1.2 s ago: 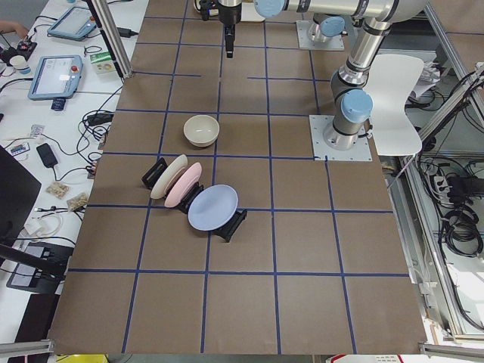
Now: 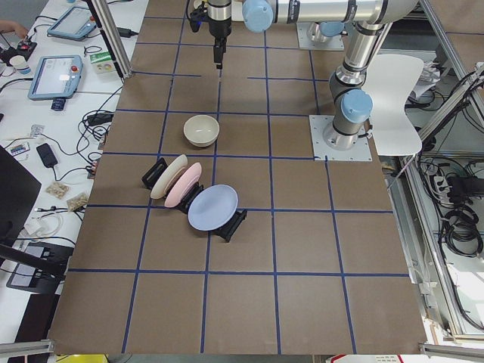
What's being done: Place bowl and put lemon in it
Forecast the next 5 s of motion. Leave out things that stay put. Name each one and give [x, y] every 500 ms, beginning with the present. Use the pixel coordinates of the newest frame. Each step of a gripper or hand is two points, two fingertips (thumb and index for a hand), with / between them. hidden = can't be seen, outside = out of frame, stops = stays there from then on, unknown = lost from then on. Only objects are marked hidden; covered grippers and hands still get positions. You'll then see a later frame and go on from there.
cream bowl: [201, 130] [201, 130] [201, 130] [201, 130] [201, 129] [200, 104] [208, 74] [214, 66] stops
right gripper: [219, 70]/[219, 66] [212, 97]/[213, 91] [205, 124]/[206, 116] [198, 152]/[199, 142] [199, 147]/[199, 142] [198, 120]/[198, 116] [207, 87]/[207, 84] [213, 78]/[213, 75] [214, 78]/[214, 74] [208, 73]/[209, 68] [215, 68]/[216, 63]

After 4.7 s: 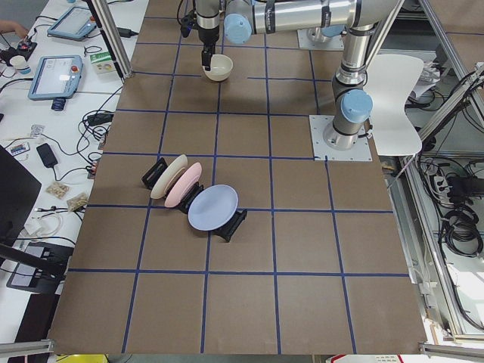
yellow lemon: hidden [203, 44] [208, 50] [216, 60] [217, 65] stops
right gripper: [206, 71]/[207, 66] [219, 66]/[219, 61] [224, 63]/[224, 59] stops
left gripper: outside [203, 48]/[203, 41] [208, 54]/[208, 47] [215, 64]/[216, 57] [216, 69]/[217, 61] [217, 72]/[218, 64] outside outside outside outside outside
person's hand: [22, 37]/[27, 38] [22, 37]/[27, 38] [22, 37]/[27, 38] [22, 37]/[27, 38] [22, 37]/[27, 38] [22, 37]/[27, 38] [22, 37]/[27, 38] [22, 37]/[27, 38] [22, 37]/[27, 38] [24, 35]/[29, 34] [30, 27]/[36, 20]

